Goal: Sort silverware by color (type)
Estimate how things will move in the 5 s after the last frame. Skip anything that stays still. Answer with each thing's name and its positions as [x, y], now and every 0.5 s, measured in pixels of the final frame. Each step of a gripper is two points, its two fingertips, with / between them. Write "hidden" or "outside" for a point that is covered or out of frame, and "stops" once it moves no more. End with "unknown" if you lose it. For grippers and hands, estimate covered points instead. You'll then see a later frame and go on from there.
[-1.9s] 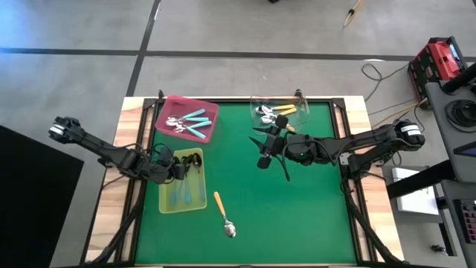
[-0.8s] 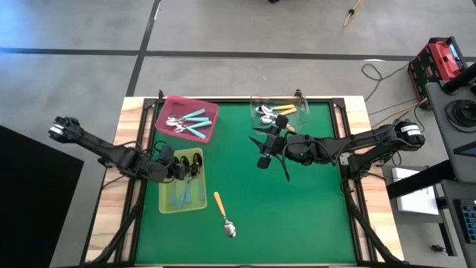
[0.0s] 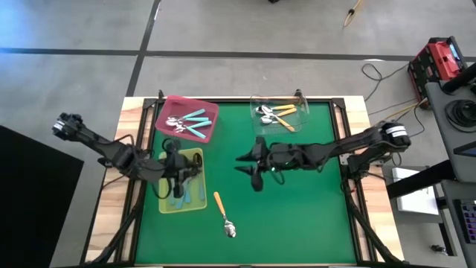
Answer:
yellow-handled spoon: [225, 215] [225, 215] [225, 215] [225, 215] [225, 215] [227, 213] [232, 210] [247, 195] [247, 182] [245, 180] [243, 180]
robot's left gripper: [201, 166]/[201, 170] [198, 183]/[198, 187] [195, 195]/[194, 199] [194, 201]/[193, 205] [196, 204]/[195, 208] [196, 203]/[195, 207] [196, 203]/[195, 207] [198, 193]/[197, 197] [203, 179]/[204, 183] [216, 169]/[218, 179] [229, 167]/[231, 177]
robot's right gripper: [235, 166]/[236, 159] [221, 194]/[222, 187] [223, 213]/[227, 207] [224, 219]/[228, 213] [222, 216]/[226, 210] [224, 215]/[228, 209] [231, 209]/[231, 208] [250, 192]/[251, 190] [250, 181]/[251, 180] [246, 181]/[247, 179] [242, 179]/[243, 178]

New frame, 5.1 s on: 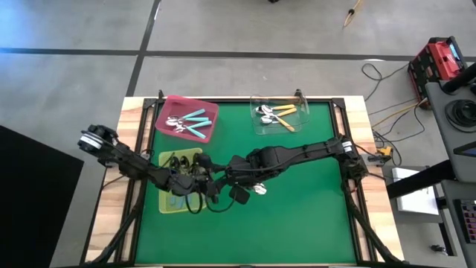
yellow-handled spoon: [242, 179] [243, 180] [241, 179] [220, 182] [202, 177] [192, 173] [193, 172] [198, 173] [202, 175] stops
robot's left gripper: [231, 167]/[233, 177] [235, 170]/[236, 175] [236, 176]/[236, 176] [234, 183]/[234, 183] [214, 178]/[214, 179] [202, 171]/[202, 172] [203, 170]/[203, 171] [207, 176]/[207, 177] stops
robot's right gripper: [242, 180]/[243, 179] [242, 181]/[243, 180] [239, 183]/[241, 178] [239, 164]/[242, 156] [233, 170]/[234, 161] [221, 179]/[222, 171] [220, 179]/[221, 168] [221, 177]/[223, 167] [221, 176]/[223, 167] [218, 175]/[220, 163] [214, 172]/[215, 163]

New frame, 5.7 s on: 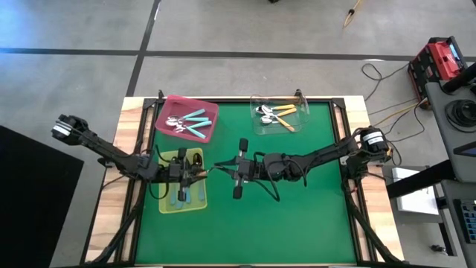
yellow-handled spoon: [202, 172] [232, 146] [261, 120] [277, 106] [275, 110] [275, 111] [275, 113] [274, 113] stops
robot's left gripper: [207, 171]/[207, 175] [199, 152]/[201, 163] [191, 140]/[195, 152] [192, 141]/[197, 152] stops
robot's right gripper: [214, 165]/[214, 165] [229, 144]/[229, 143] [270, 86]/[271, 86] [278, 92]/[278, 92] [280, 98]/[280, 98] [281, 98]/[281, 98] [276, 98]/[276, 98] [276, 101]/[276, 101] [276, 101]/[277, 101] stops

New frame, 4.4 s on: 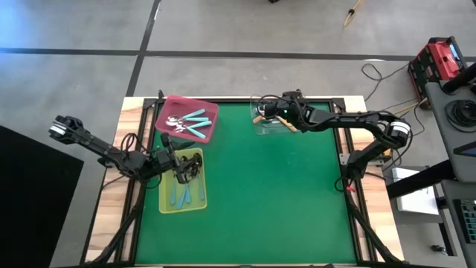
yellow-handled spoon: [271, 114] [271, 114] [271, 114] [271, 114] [279, 119] stops
robot's left gripper: [195, 143]/[200, 154] [195, 143]/[200, 154] [195, 143]/[199, 154] [195, 143]/[199, 154] [195, 142]/[199, 154] [199, 141]/[203, 151] [195, 124]/[196, 127] [189, 117]/[189, 117] [181, 121]/[181, 121] [180, 121]/[180, 121] [181, 117]/[181, 117]
robot's right gripper: [275, 101]/[279, 100] [275, 101]/[280, 100] [274, 100]/[281, 99] [275, 101]/[282, 100] [275, 96]/[283, 94] [257, 117]/[263, 112] [261, 148]/[262, 145] [257, 156]/[257, 155] [256, 141]/[256, 141] stops

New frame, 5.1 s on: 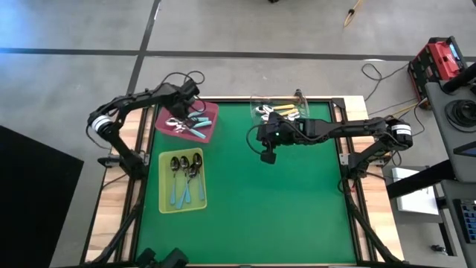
robot's left gripper: [181, 117]/[181, 117] [184, 120]/[184, 120] [181, 116]/[181, 116] [192, 114]/[192, 114] [206, 150]/[206, 150] [199, 157]/[199, 157] [198, 160]/[198, 160] [199, 165]/[199, 165] [198, 161]/[198, 161] [191, 161]/[191, 161] [191, 163]/[191, 163]
robot's right gripper: [256, 139]/[256, 139] [257, 140]/[257, 140] [257, 140]/[257, 139] [257, 139]/[257, 139] [240, 142]/[240, 142] [238, 138]/[238, 138] [239, 135]/[239, 135] [239, 135]/[239, 135] [241, 138]/[241, 138] [253, 143]/[253, 142] [276, 145]/[276, 145]

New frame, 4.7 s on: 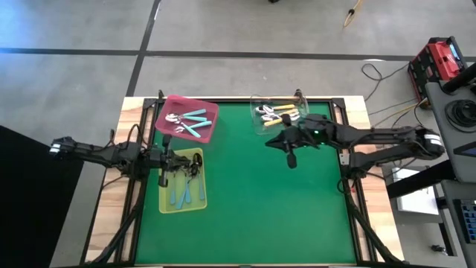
robot's right gripper: [264, 144]/[264, 144] [283, 145]/[282, 145] [294, 148]/[294, 148] [301, 148]/[301, 148] [301, 150]/[301, 149] [299, 155]/[299, 154] stops

